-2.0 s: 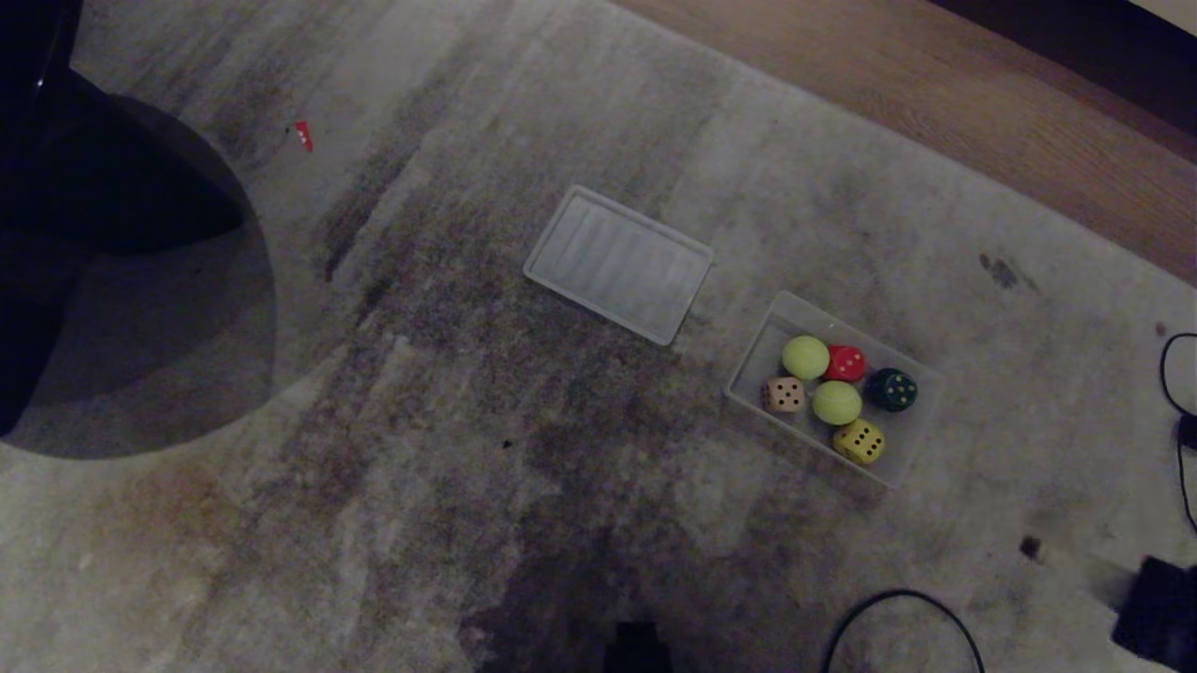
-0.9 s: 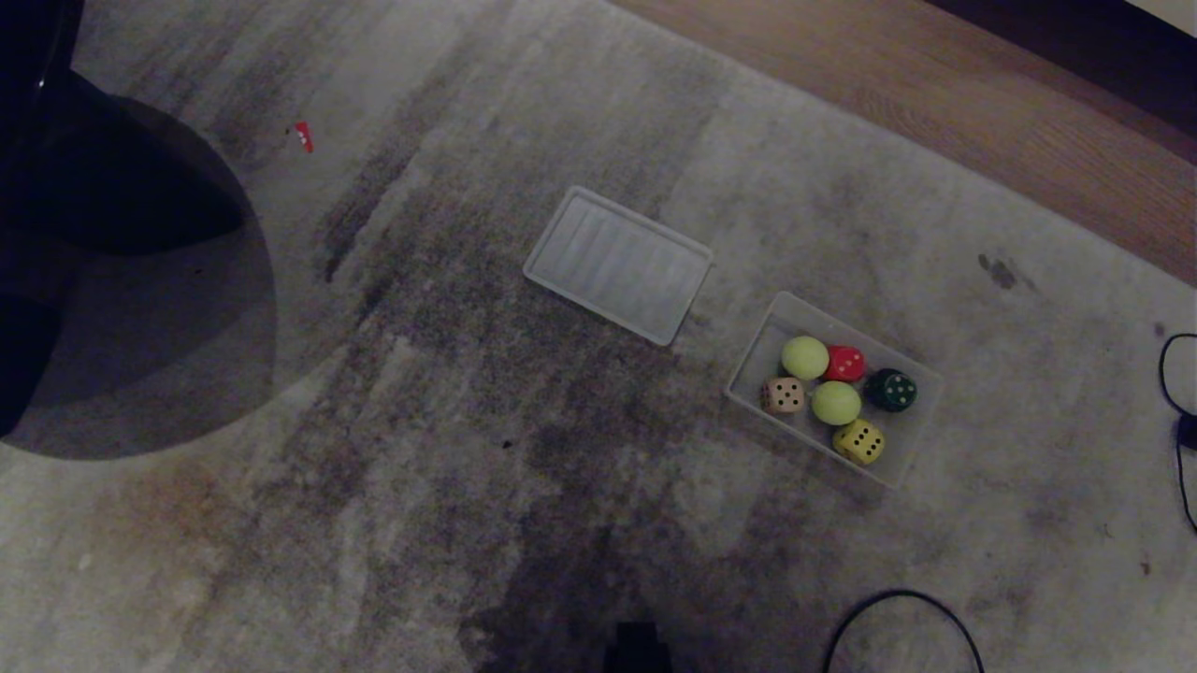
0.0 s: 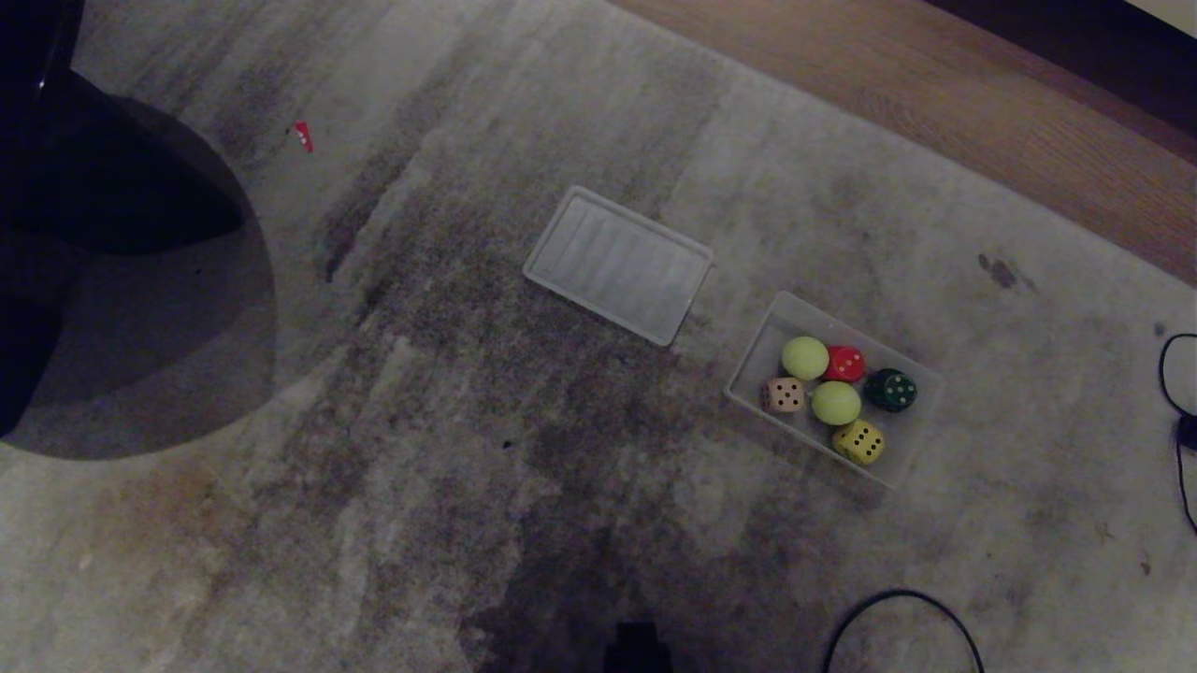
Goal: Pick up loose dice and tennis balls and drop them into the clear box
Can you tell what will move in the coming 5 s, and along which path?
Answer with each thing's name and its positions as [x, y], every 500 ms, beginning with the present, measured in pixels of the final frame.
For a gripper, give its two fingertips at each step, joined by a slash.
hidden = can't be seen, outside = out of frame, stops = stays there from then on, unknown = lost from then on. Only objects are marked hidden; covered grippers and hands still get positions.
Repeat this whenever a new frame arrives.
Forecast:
translucent ribbed plastic lid: [619, 264] [619, 283] [622, 337] [643, 350] [692, 359] [780, 375] [790, 363] [804, 340] [821, 316] [832, 303] [832, 303]

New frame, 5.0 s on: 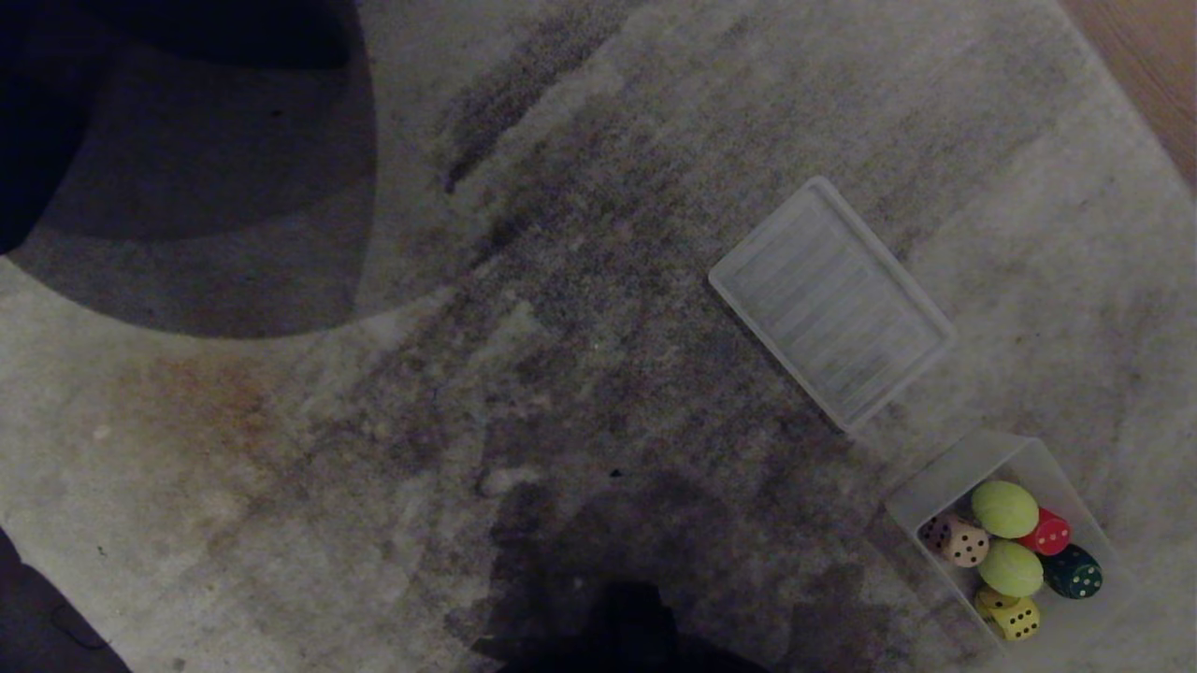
translucent ribbed plastic lid: [832, 303] [832, 303] [832, 303] [832, 303] [832, 303] [832, 303] [832, 303] [829, 304] [849, 286] [884, 331] [930, 464]
robot's right gripper: outside [1088, 434]/[1090, 434] [963, 355]/[964, 355] [949, 370]/[950, 370] [930, 368]/[964, 386] [909, 364]/[961, 404] [895, 363]/[935, 401] [912, 378]/[913, 379] [933, 359]/[935, 360] [992, 386]/[994, 387] [1088, 501]/[1090, 502]

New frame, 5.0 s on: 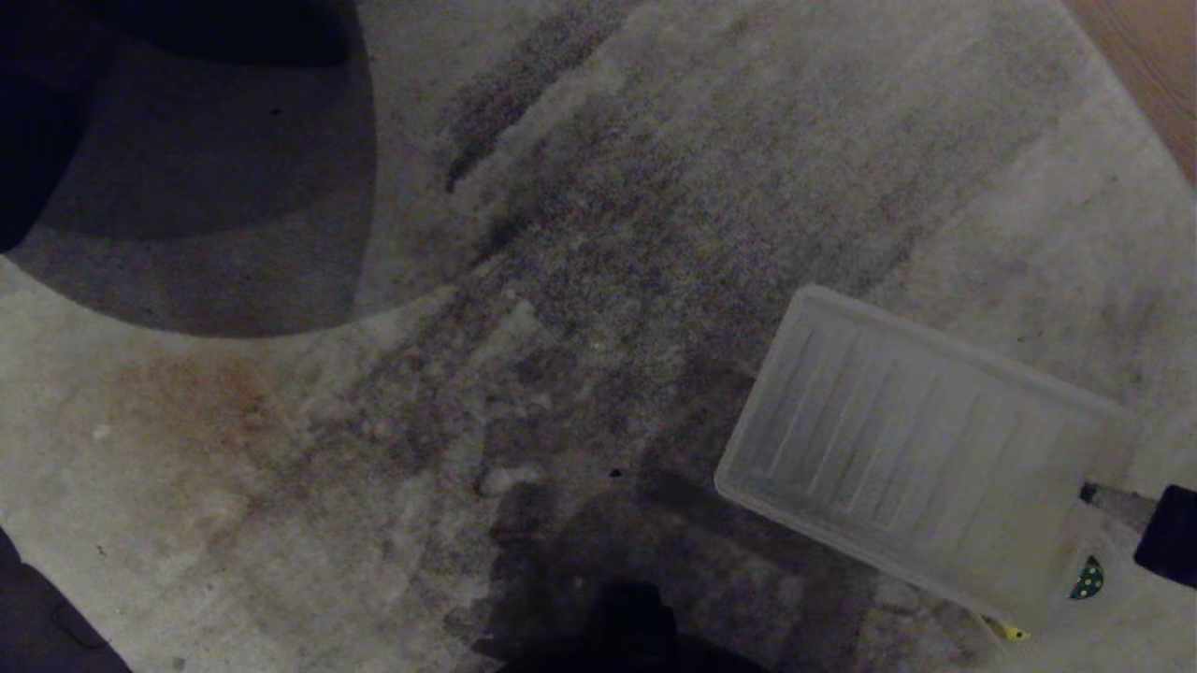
translucent ribbed plastic lid: [930, 464] [991, 611] [1011, 659] [1022, 666] stops
robot's right gripper: [1088, 501]/[1090, 502] outside outside outside stops

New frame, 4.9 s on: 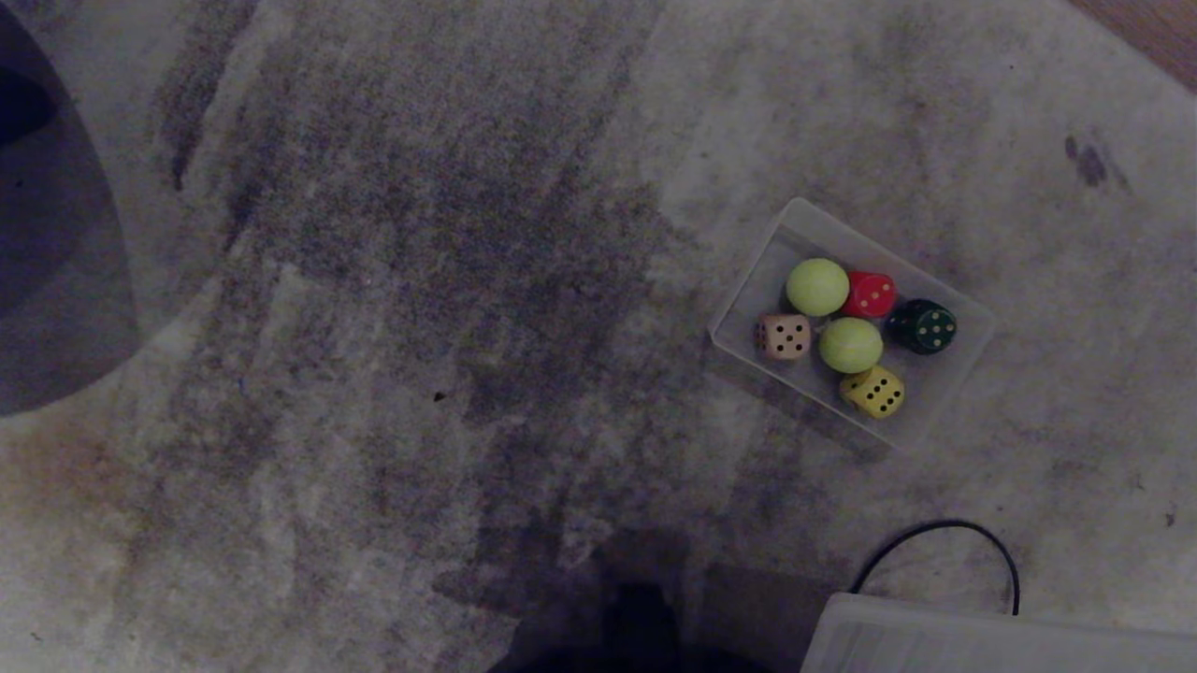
translucent ribbed plastic lid: [1025, 667] [1023, 667] [1029, 645] [1029, 463] [958, 291] [892, 266] [891, 324] [898, 355] [901, 346] [911, 334] [903, 329]
robot's right gripper: outside outside outside outside [1104, 354]/[1106, 356] [994, 364]/[995, 366] [1004, 423]/[1006, 424] [1037, 409]/[1038, 410] [1039, 402]/[1041, 403] [1045, 385]/[1047, 386] [1033, 385]/[1036, 386]

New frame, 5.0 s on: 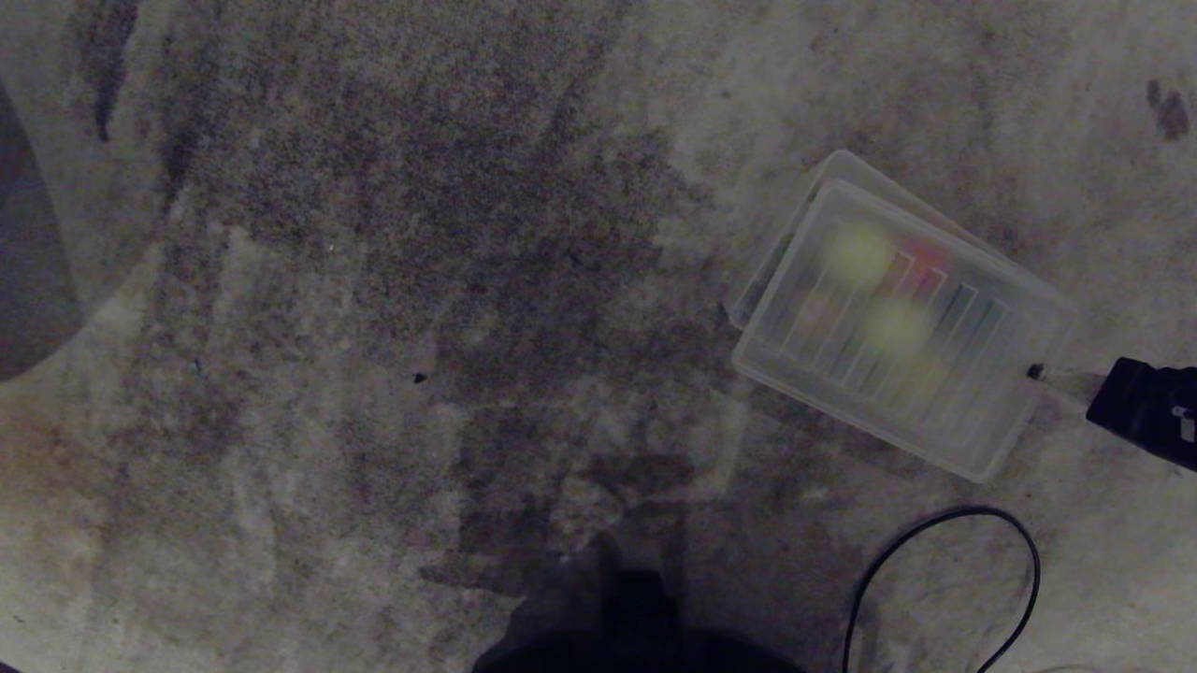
translucent ribbed plastic lid: [903, 329] [888, 322] [886, 322] [886, 322] [886, 322] [888, 318] [890, 311] [892, 305] [892, 303] stops
robot's right gripper: [1033, 385]/[1036, 386] [1008, 379]/[1046, 397] [1014, 389]/[1062, 411] [994, 469]/[1016, 484] [948, 508]/[949, 509] [897, 494]/[898, 494] [888, 477]/[889, 478] [890, 467]/[891, 468] [888, 452]/[889, 452] [892, 453]/[893, 453] [890, 466]/[891, 467]

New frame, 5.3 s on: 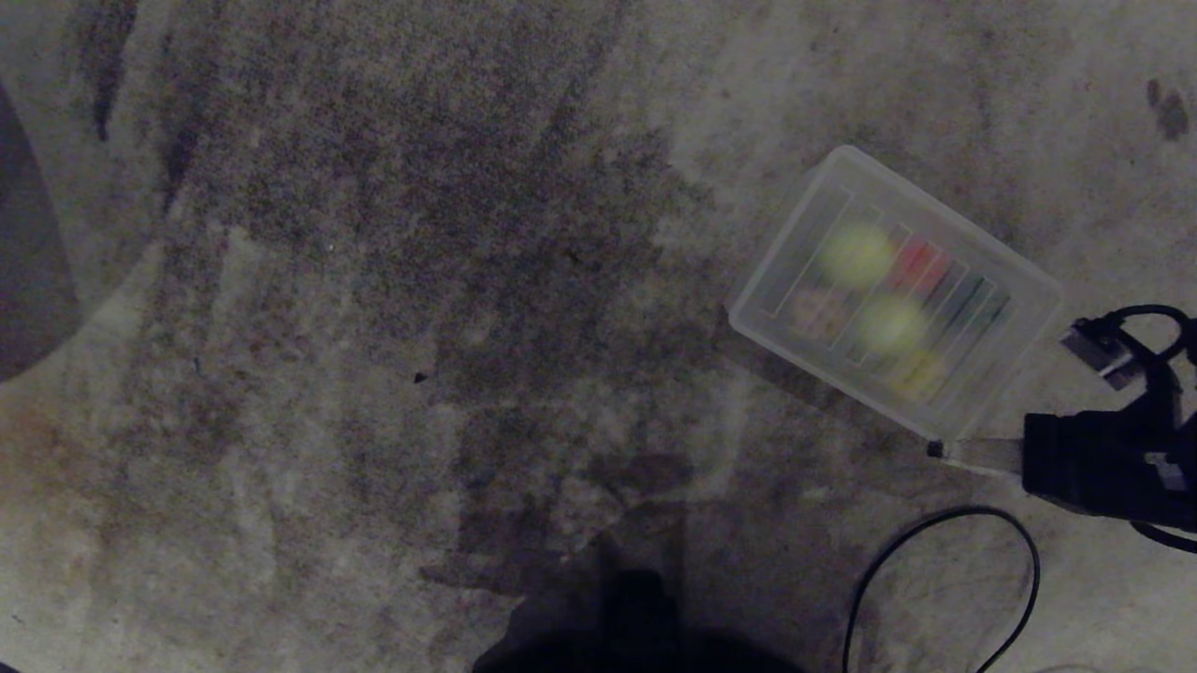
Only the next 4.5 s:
translucent ribbed plastic lid: [898, 295] [898, 295] [898, 295] [898, 295] [898, 295] [892, 300] [866, 319] [839, 341] [817, 364] [801, 385]
robot's right gripper: [930, 469]/[932, 470] [1100, 612]/[1102, 612] outside outside stops

